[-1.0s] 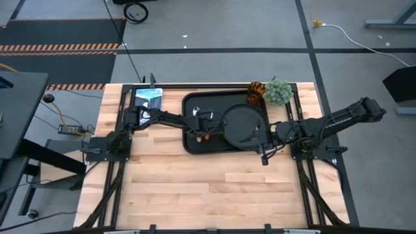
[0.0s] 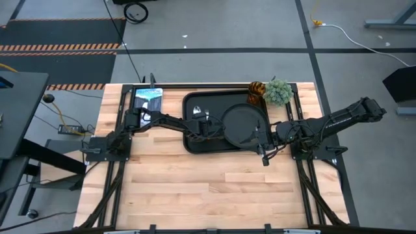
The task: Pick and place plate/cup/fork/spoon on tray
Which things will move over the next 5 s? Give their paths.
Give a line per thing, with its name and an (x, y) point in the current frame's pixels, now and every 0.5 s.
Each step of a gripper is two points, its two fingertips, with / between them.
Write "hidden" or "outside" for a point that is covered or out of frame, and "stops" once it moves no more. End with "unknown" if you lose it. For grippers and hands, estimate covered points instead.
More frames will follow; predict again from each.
robot's left gripper: (207, 124)/(208, 123) (205, 124)/(209, 123) (207, 120)/(213, 122) (216, 118)/(217, 123) (216, 121)/(216, 123) (216, 126)/(217, 128) (218, 123)/(219, 124) (206, 135)/(206, 137) (196, 152)/(196, 154) (172, 172)/(171, 174) (159, 164)/(158, 165)
robot's right gripper: (240, 150)/(239, 145) (240, 150)/(239, 145) (242, 146)/(241, 141) (247, 134)/(247, 130) (254, 131)/(254, 128) stops

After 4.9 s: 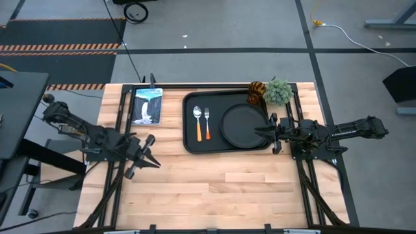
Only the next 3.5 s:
robot's left gripper: (160, 166)/(160, 168) (154, 160)/(153, 162) (159, 153)/(158, 155) stops

